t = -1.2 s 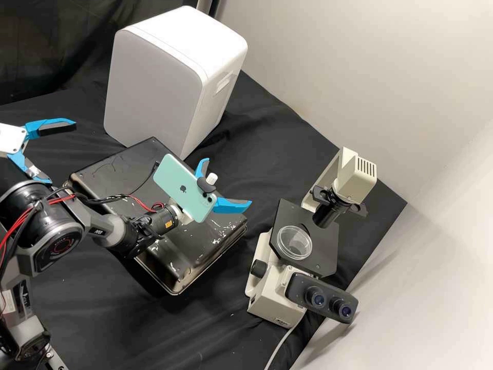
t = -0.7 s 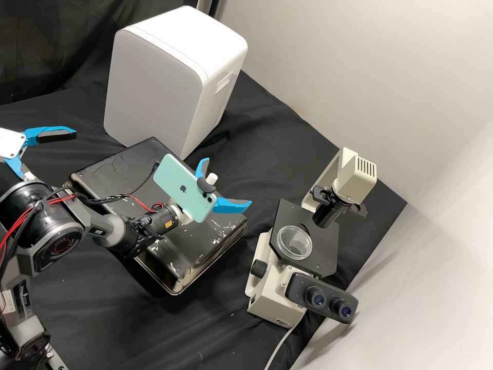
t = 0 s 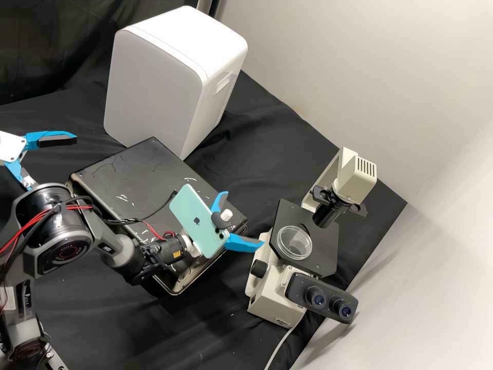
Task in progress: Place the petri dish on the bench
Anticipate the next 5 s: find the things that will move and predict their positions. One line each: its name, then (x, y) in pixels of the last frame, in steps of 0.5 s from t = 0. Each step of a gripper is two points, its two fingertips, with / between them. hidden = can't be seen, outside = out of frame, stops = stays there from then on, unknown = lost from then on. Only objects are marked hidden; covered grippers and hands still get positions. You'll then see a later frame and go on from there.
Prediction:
left gripper: (77, 139)/(42, 197) (77, 142)/(42, 197) (78, 143)/(45, 199) (78, 144)/(47, 201) (79, 144)/(48, 201) (79, 143)/(49, 200) (80, 143)/(49, 200) (80, 146)/(51, 202) (80, 148)/(53, 204) (81, 150)/(54, 206) (81, 153)/(55, 209)
right gripper: (228, 192)/(264, 243) (244, 206)/(278, 261) (251, 206)/(285, 261) (258, 206)/(292, 261) (266, 207)/(300, 263) (275, 208)/(309, 266) (277, 206)/(311, 263) (278, 206)/(312, 260) (281, 207)/(315, 262) stops

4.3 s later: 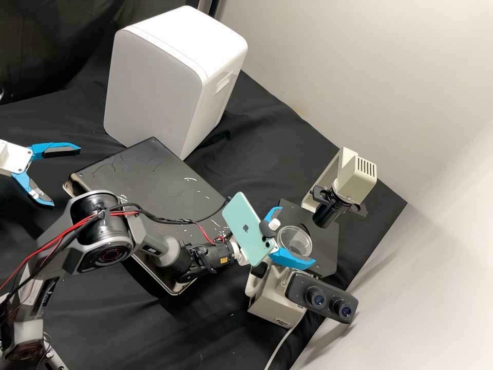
clear petri dish: (294, 242) (295, 242) (295, 241) (296, 241) (295, 239) (294, 234) (292, 229) (291, 225) (290, 222) (290, 225) (287, 233)
left gripper: (81, 150)/(54, 205) (81, 152)/(55, 208) (82, 154)/(55, 210) (82, 155)/(55, 212) stops
right gripper: (282, 207)/(316, 261) (281, 207)/(316, 260) (280, 207)/(317, 259) (280, 206)/(317, 258) (280, 206)/(317, 255) (280, 205)/(314, 248) (280, 204)/(311, 241) (280, 203)/(309, 236) (280, 203)/(307, 232) (281, 205)/(307, 235) (281, 213)/(303, 247)

